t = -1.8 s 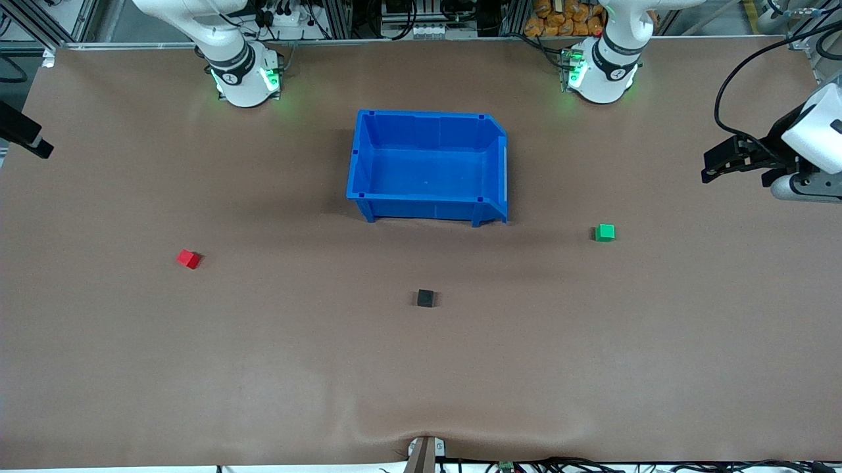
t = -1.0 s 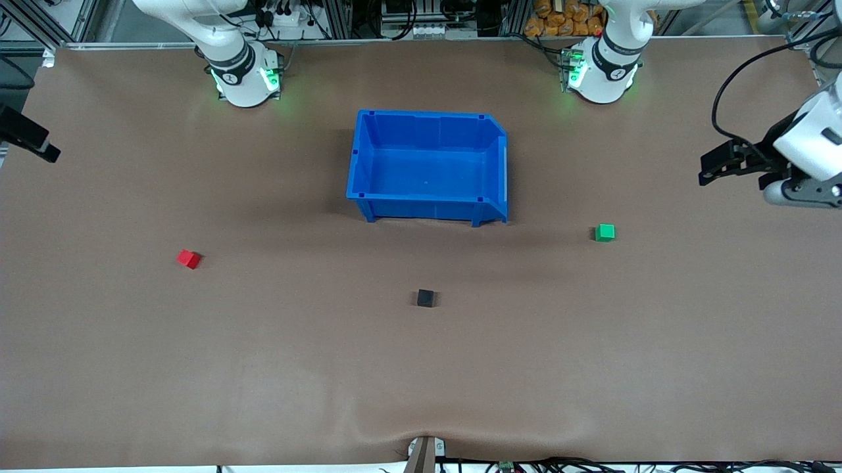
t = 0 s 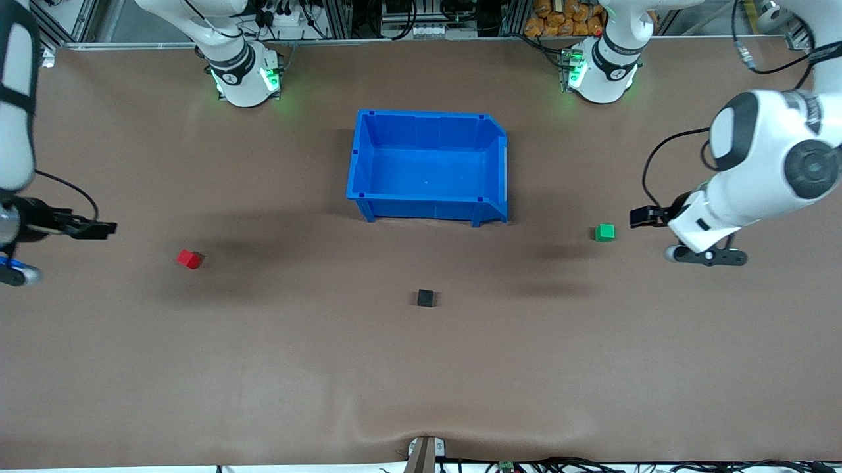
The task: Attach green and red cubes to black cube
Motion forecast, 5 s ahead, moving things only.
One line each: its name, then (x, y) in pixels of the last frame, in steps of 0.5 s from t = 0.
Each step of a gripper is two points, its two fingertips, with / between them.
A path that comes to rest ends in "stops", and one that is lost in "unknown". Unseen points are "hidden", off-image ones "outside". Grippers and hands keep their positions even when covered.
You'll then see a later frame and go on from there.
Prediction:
red cube: (189, 259) (189, 259) (191, 260) (197, 259) (252, 266) (324, 284) (380, 299) (401, 297) (409, 298) stops
green cube: (605, 233) (605, 233) (604, 233) (602, 233) (601, 233) hidden hidden (596, 284) (586, 297) (570, 299) (523, 297)
robot's left gripper: (634, 228)/(676, 230) (607, 233)/(644, 233) (597, 234)/(632, 235) (591, 239)/(624, 239) (587, 237)/(620, 239) (595, 241)/(608, 241) (605, 262)/(618, 256) (595, 295)/(605, 284) (589, 306)/(598, 293) (577, 309)/(583, 294) (532, 306)/(533, 291)
robot's right gripper: (75, 212)/(115, 226) (127, 235)/(160, 248) (171, 250)/(194, 262) (182, 254)/(193, 261) (242, 258)/(249, 269) (334, 288)/(337, 304) (382, 291)/(382, 305) (401, 290)/(400, 305) (414, 290)/(412, 305) (397, 286)/(392, 322) (258, 324)/(248, 370)

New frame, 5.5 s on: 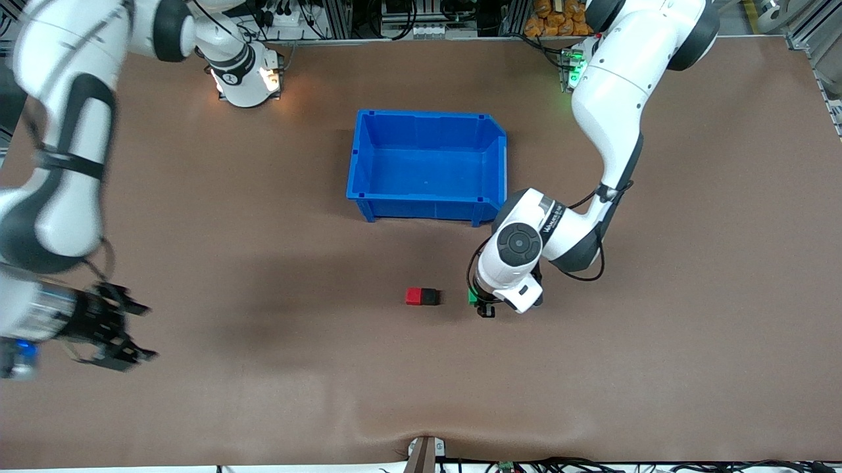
green cube: (475, 296) (458, 296) (447, 296) stops
robot's left gripper: (480, 301)/(479, 287) (460, 300)/(460, 286) (449, 299)/(449, 285) (447, 304)/(447, 291) (455, 326)/(458, 292) (556, 368)/(550, 326) (643, 337)/(648, 294) (691, 273)/(715, 241) (689, 210)/(737, 197) (700, 173)/(755, 171) (702, 170)/(760, 171)
robot's right gripper: (147, 313)/(153, 355) (38, 244)/(61, 275) outside/(26, 195) (14, 162)/(61, 176) (0, 148)/(57, 161) (12, 140)/(64, 147) (16, 139)/(69, 143) stops

